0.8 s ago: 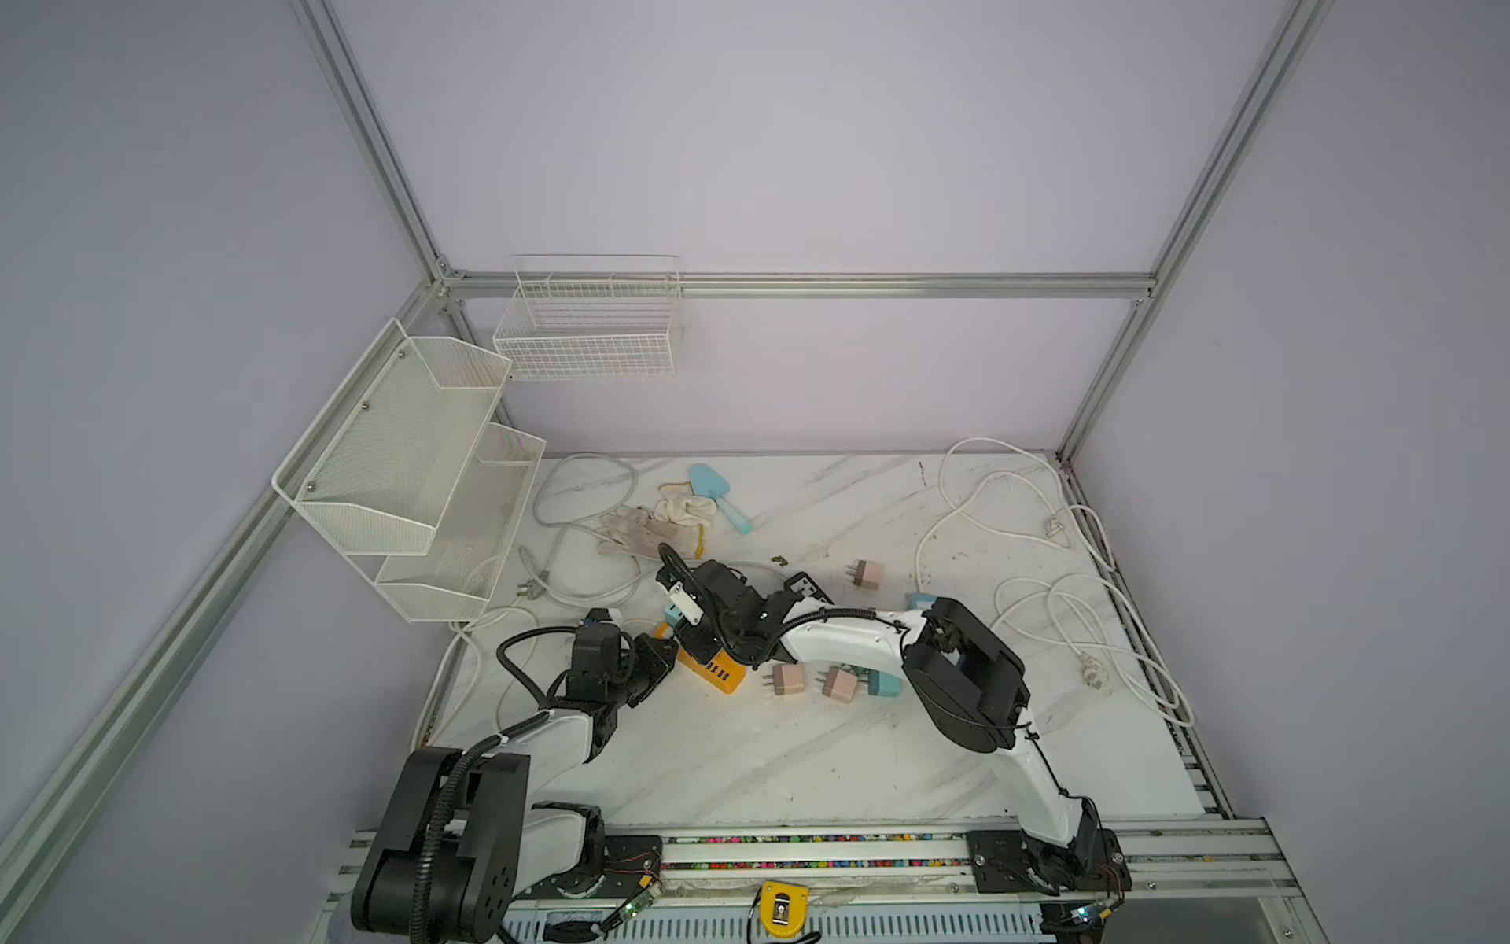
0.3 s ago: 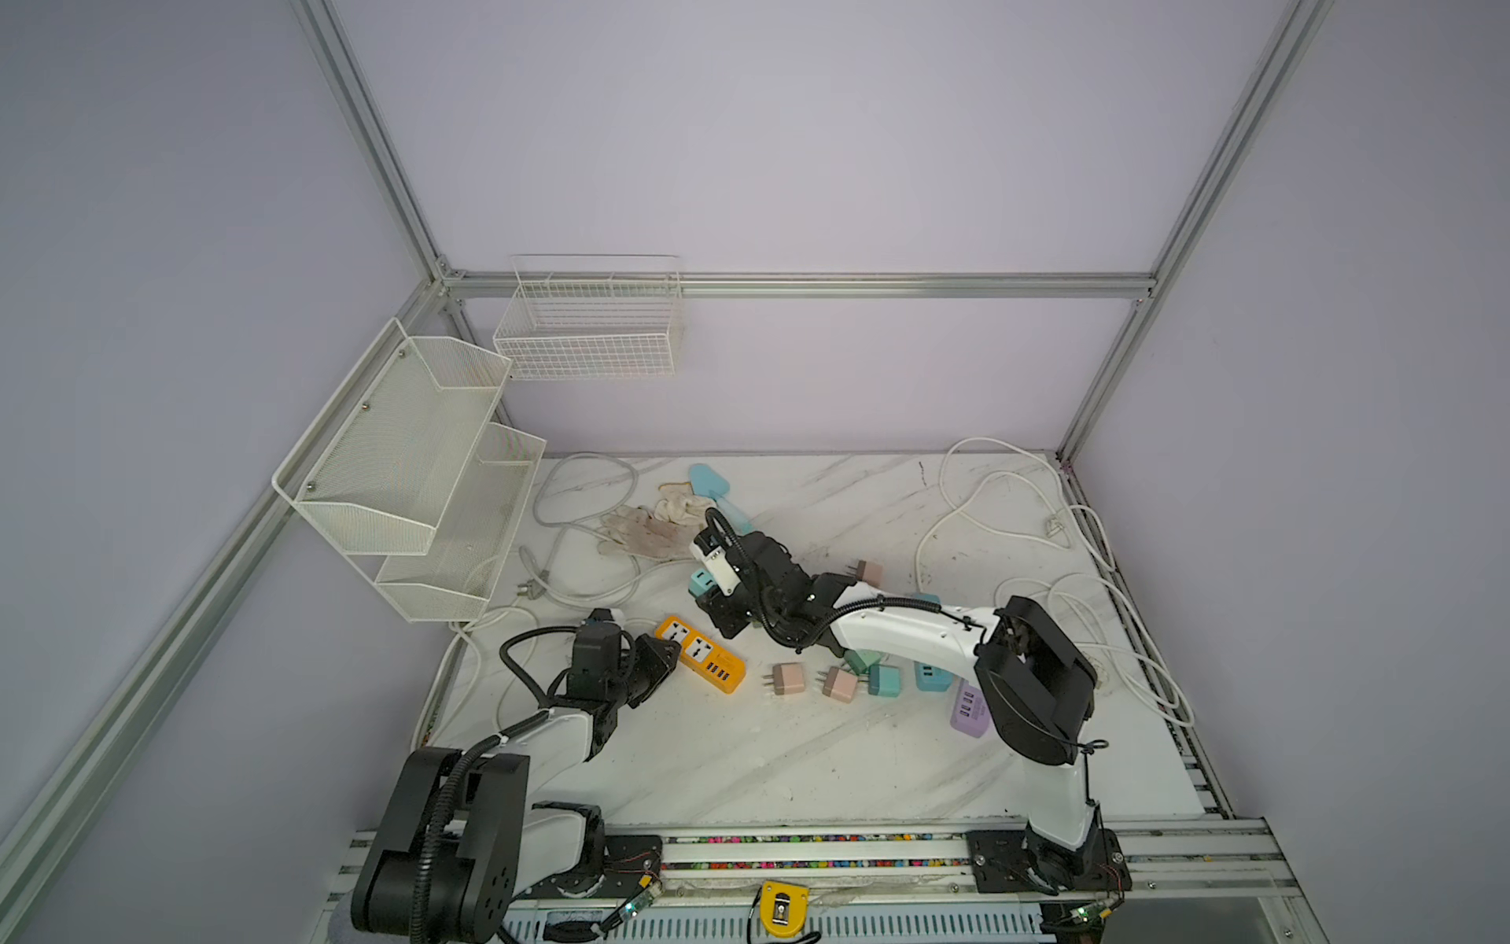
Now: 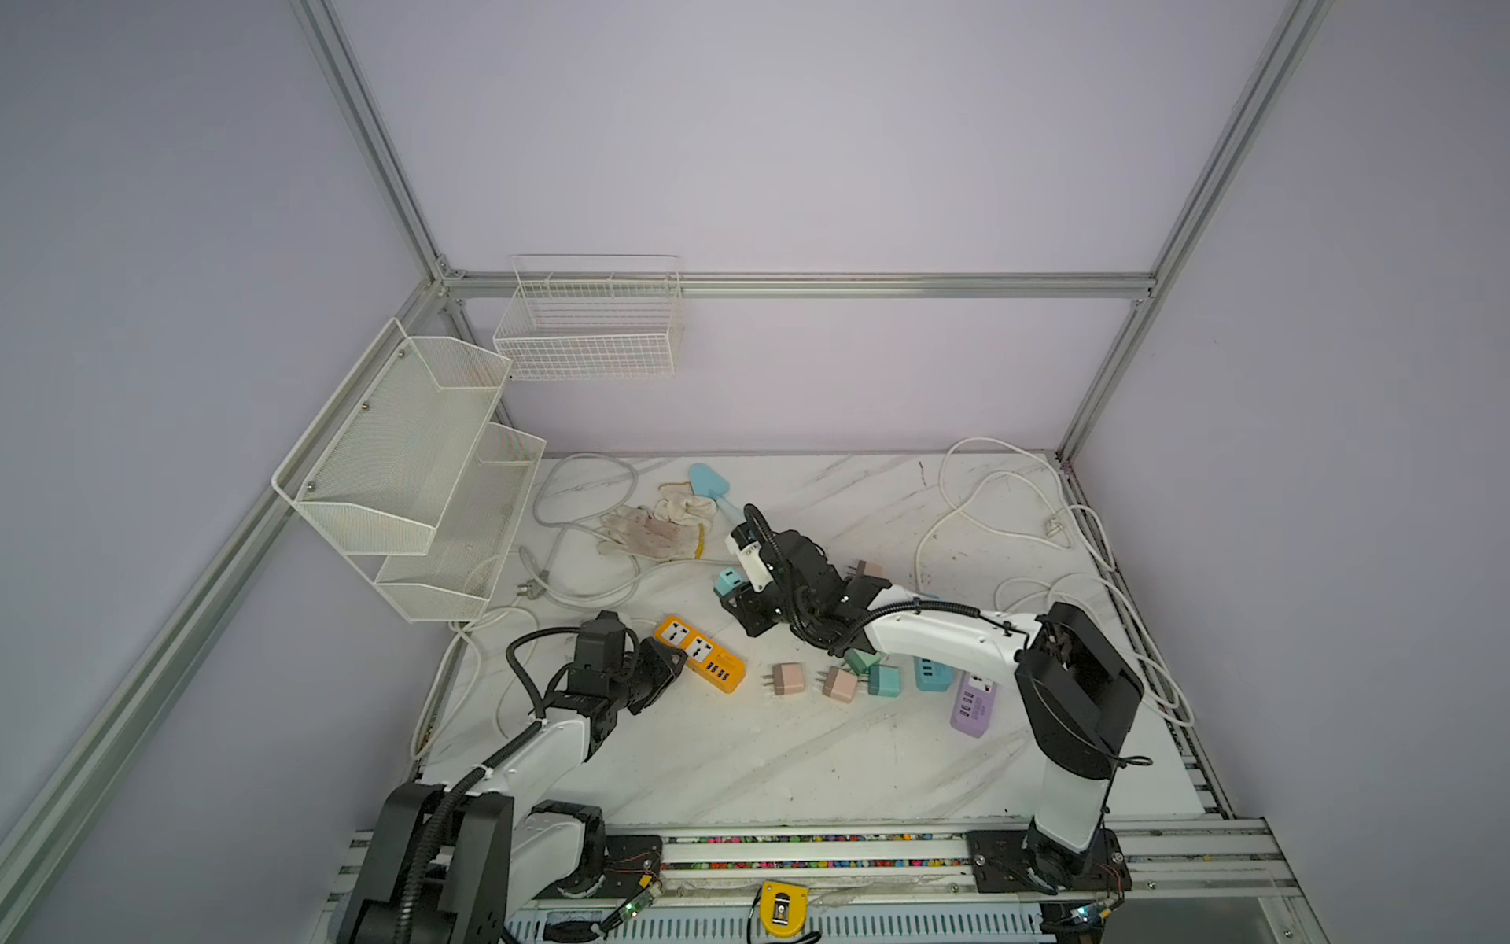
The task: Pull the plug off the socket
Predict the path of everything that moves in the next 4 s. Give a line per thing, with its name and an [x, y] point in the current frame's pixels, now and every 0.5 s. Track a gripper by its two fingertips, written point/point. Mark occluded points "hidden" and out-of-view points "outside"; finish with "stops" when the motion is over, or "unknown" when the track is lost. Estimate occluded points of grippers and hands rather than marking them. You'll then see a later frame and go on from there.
teal plug: [729, 585] [764, 616] [767, 628] [770, 635] stops
robot's left gripper: [677, 664]/[686, 655] [685, 663]/[697, 653] [691, 670]/[706, 658] [690, 671]/[706, 658] [686, 677]/[703, 663] [650, 645]/[688, 623] [548, 602]/[605, 573] [558, 587]/[616, 574] [575, 584]/[632, 579]
robot's right gripper: [723, 602]/[736, 595] [756, 633]/[770, 629] [756, 644]/[769, 642] [757, 651]/[770, 649] [758, 644]/[787, 640] [816, 556]/[867, 560] [1011, 509]/[1065, 543] [1001, 540]/[1054, 564] [971, 540]/[1026, 552]

